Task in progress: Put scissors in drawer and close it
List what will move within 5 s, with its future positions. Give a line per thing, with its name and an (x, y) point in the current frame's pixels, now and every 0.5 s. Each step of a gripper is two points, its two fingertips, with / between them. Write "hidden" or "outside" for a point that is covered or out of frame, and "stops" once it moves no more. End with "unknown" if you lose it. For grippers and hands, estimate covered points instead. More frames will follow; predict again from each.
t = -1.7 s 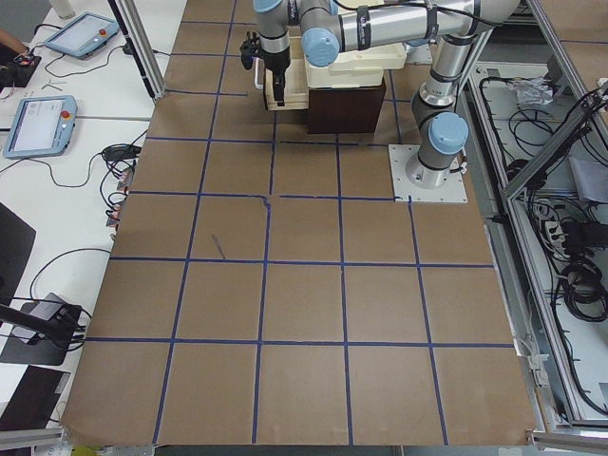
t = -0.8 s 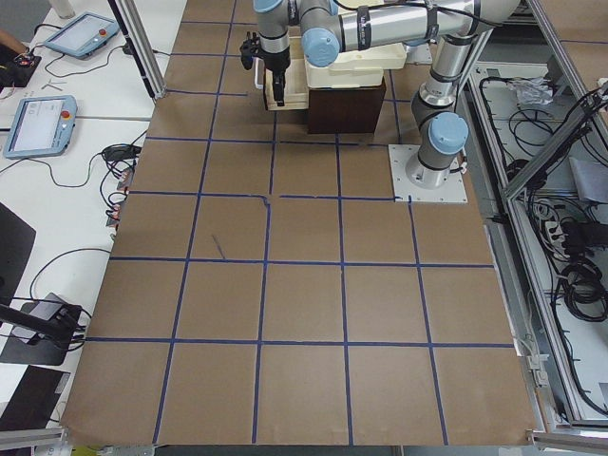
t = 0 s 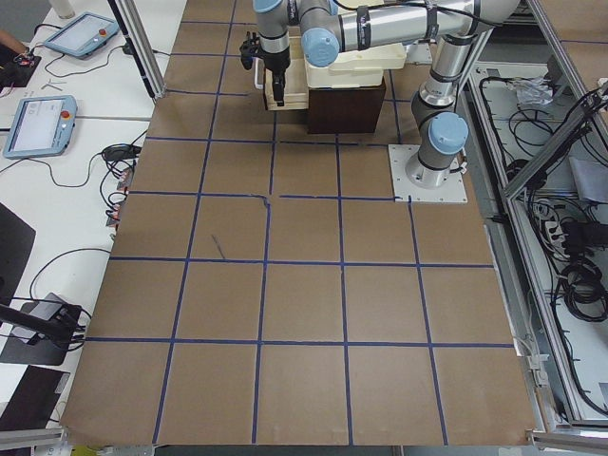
robot's right gripper: outside outside outside (274, 1)/outside (275, 8)/(258, 6) (272, 11)/(263, 9) (268, 5)/(262, 4) outside outside (266, 27)/(258, 25) (276, 46)/(268, 45)

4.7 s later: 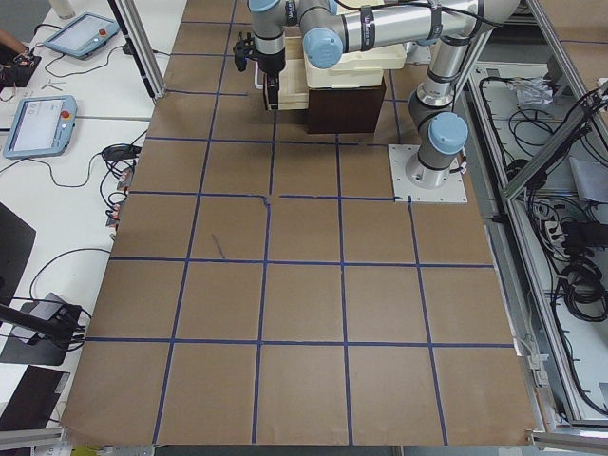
robot's left gripper: (275, 109)/(275, 88) (275, 107)/(276, 86) (276, 108)/(277, 87) (278, 110)/(279, 89) (280, 111)/(280, 90) (282, 112)/(283, 91) (277, 113)/(277, 92) (278, 115)/(279, 94) (267, 121)/(269, 102) (244, 118)/(248, 97) (239, 116)/(240, 95)
robot's right gripper: (270, 33)/(261, 32) (279, 52)/(271, 51) (283, 60)/(275, 60) (285, 66)/(277, 66) (288, 68)/(280, 68) (290, 71)/(282, 71) (294, 70)/(278, 70) (286, 55)/(264, 52) (277, 13)/(258, 4) outside outside

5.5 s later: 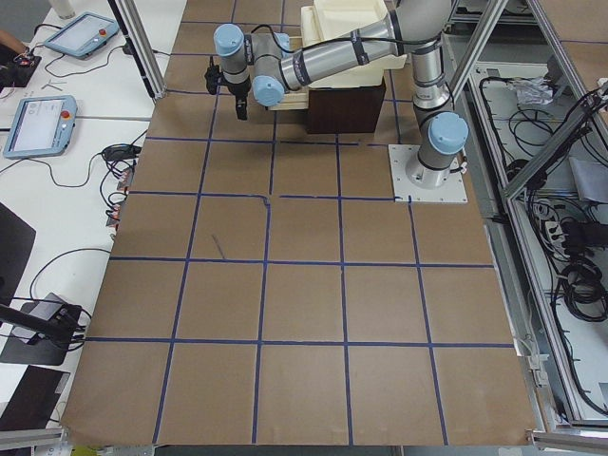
light wooden drawer with white handle: (288, 75) (291, 75) (294, 75) (298, 75) (306, 75) (314, 75) (322, 75) (326, 75) stops
robot's left gripper: (244, 118)/(244, 97) (255, 115)/(252, 93) (264, 115)/(261, 94) (275, 115)/(271, 94) (284, 113)/(279, 92) (294, 110)/(287, 91) (303, 108)/(295, 89) (308, 107)/(300, 88) (311, 107)/(303, 89) (288, 104)/(282, 84) (267, 96)/(264, 76)

